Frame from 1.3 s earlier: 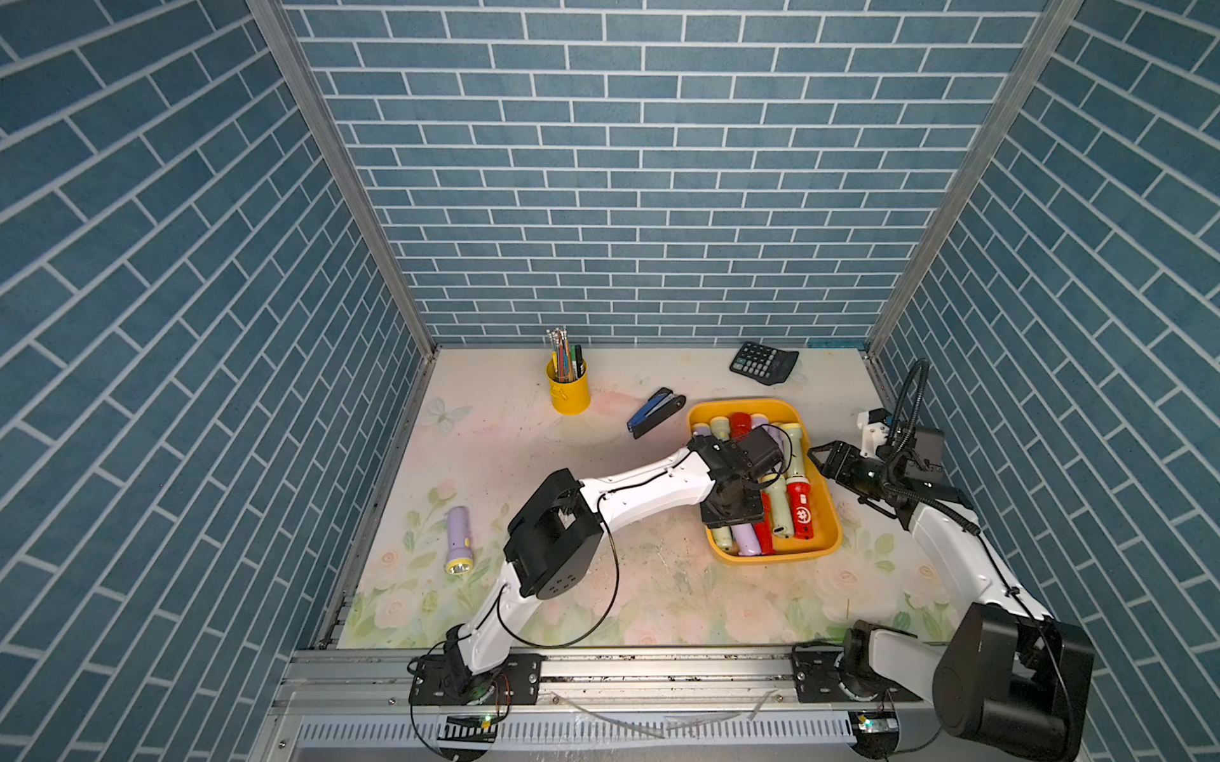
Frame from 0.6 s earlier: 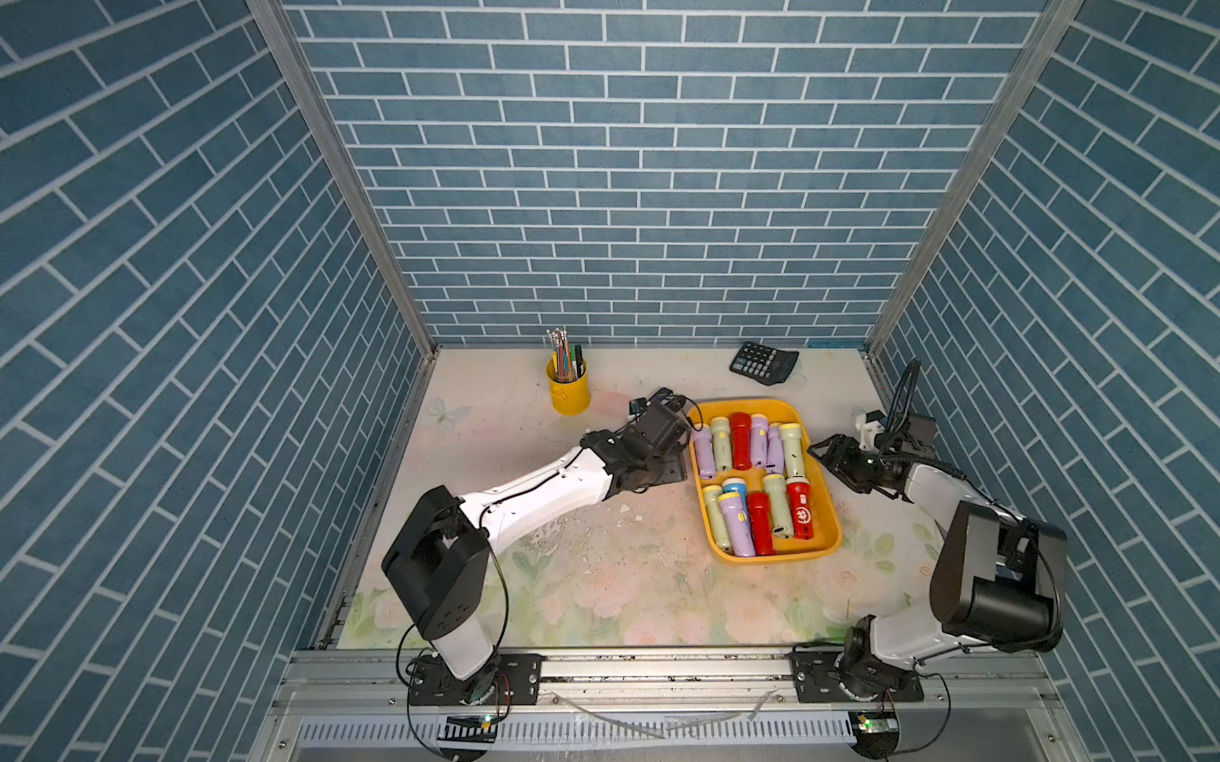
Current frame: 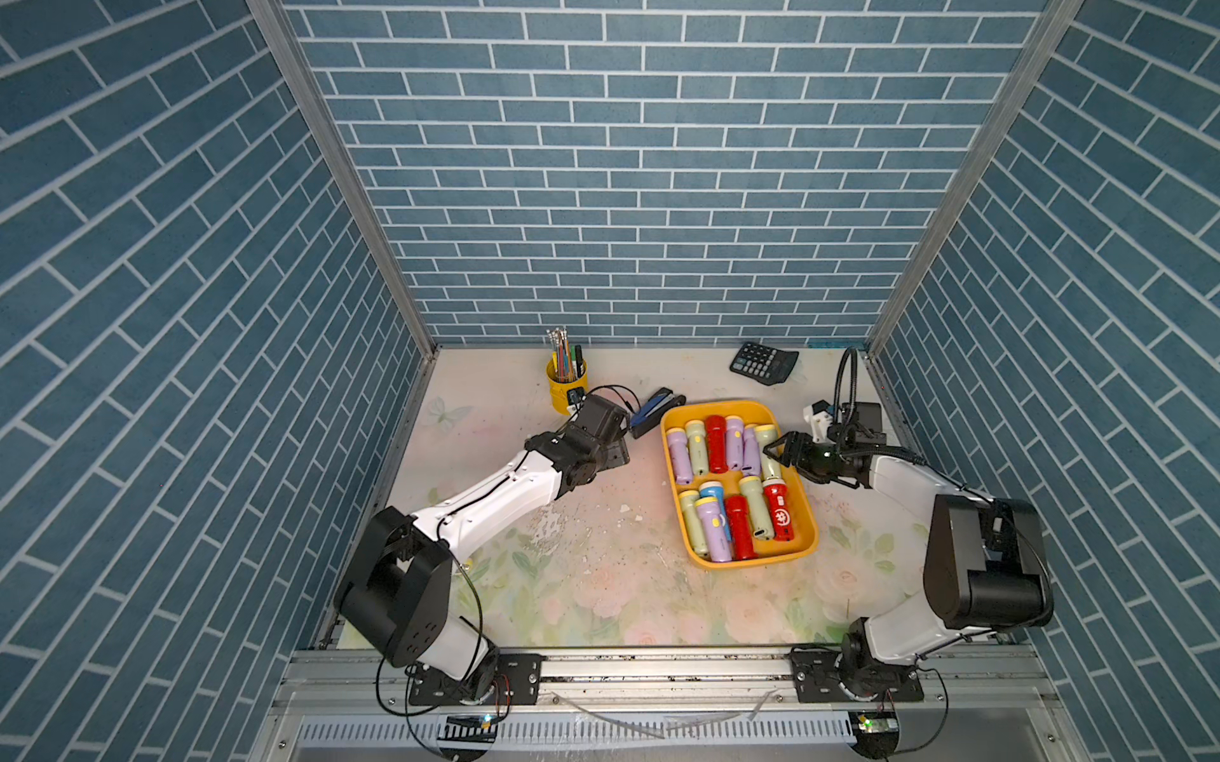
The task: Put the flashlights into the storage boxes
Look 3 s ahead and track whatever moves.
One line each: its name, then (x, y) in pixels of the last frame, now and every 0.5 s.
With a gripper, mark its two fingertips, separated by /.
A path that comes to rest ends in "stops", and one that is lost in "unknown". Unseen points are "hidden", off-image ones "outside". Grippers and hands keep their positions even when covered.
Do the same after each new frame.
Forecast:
yellow storage tray: (738, 482) (675, 498) (665, 503) stops
purple flashlight with yellow rim: (713, 530) (647, 549) (635, 552) stops
robot's left gripper: (586, 452)/(618, 443) (531, 453)/(565, 440) (484, 448)/(532, 434) (463, 453)/(513, 445) (459, 461)/(506, 456) (467, 451)/(514, 447) (468, 451)/(515, 447)
robot's right gripper: (764, 450)/(783, 461) (703, 465)/(723, 474) (758, 434)/(781, 443) (818, 435)/(862, 449) (818, 458)/(862, 469) stops

